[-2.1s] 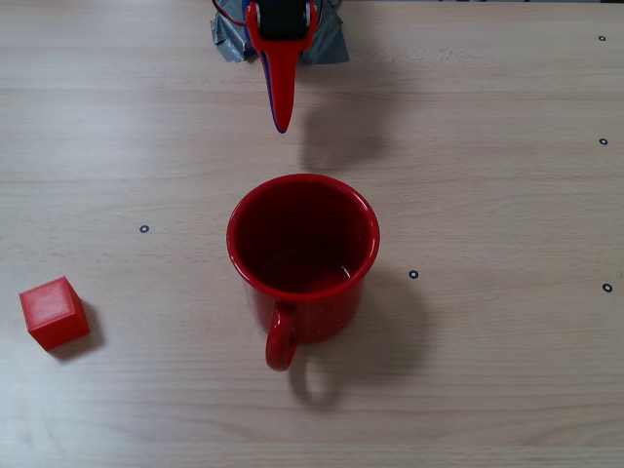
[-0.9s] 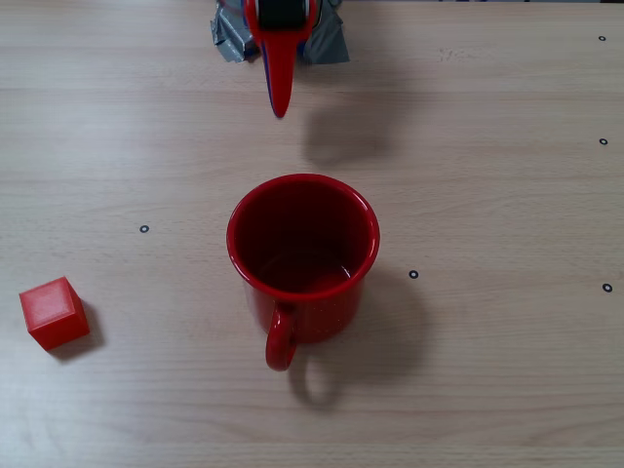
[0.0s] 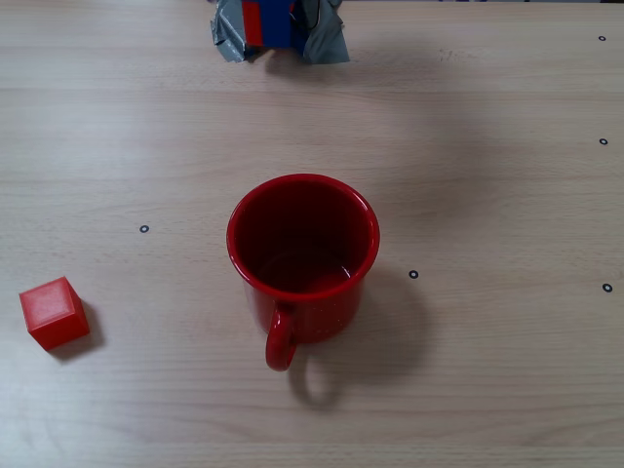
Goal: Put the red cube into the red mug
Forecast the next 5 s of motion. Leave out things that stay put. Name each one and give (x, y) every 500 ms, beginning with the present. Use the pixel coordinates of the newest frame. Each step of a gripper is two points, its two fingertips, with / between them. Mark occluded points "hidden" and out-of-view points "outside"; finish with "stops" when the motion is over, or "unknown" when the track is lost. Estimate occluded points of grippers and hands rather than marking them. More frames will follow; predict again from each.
red cube: (55, 314) (55, 314) (55, 314) (55, 314) (55, 314) (55, 314) (55, 314) (56, 311) (61, 303) (66, 295) (54, 261)
red and blue gripper: outside (86, 52)/(87, 53) (33, 150)/(33, 148) (21, 220)/(22, 209) (31, 307)/(30, 253) (37, 361)/(39, 277) (45, 374)/(45, 287) (53, 370)/(51, 291) (59, 352)/(55, 288) (65, 334)/(59, 286) (51, 296)/(48, 256)

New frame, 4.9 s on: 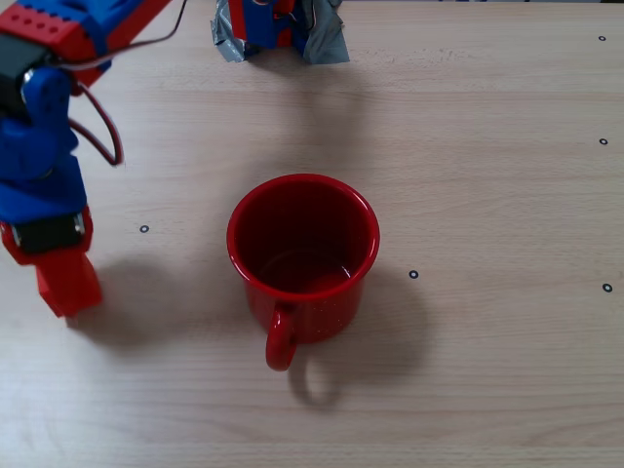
red cube: (68, 284) (21, 197) (53, 95) (161, 9) (227, 69) (287, 139) (298, 209) (299, 222) (291, 243) (281, 269) (281, 271)
red and blue gripper: (70, 318)/(61, 279) (5, 234)/(18, 193) (34, 130)/(59, 97) (148, 40)/(165, 14) (221, 103)/(228, 72) (287, 176)/(284, 139) (298, 246)/(294, 207) (299, 259)/(295, 220) (301, 272)/(294, 222) (302, 289)/(293, 224) (287, 174)/(285, 164)

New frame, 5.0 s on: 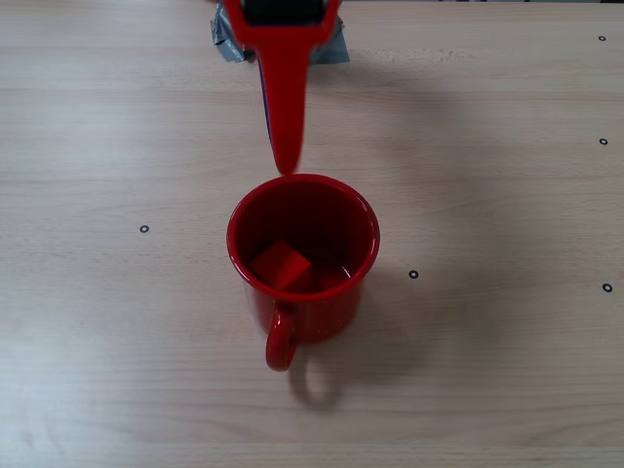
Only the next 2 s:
red and blue gripper: (287, 174)/(285, 164) outside (272, 100)/(272, 103) (276, 114)/(276, 117) (280, 131)/(280, 133)

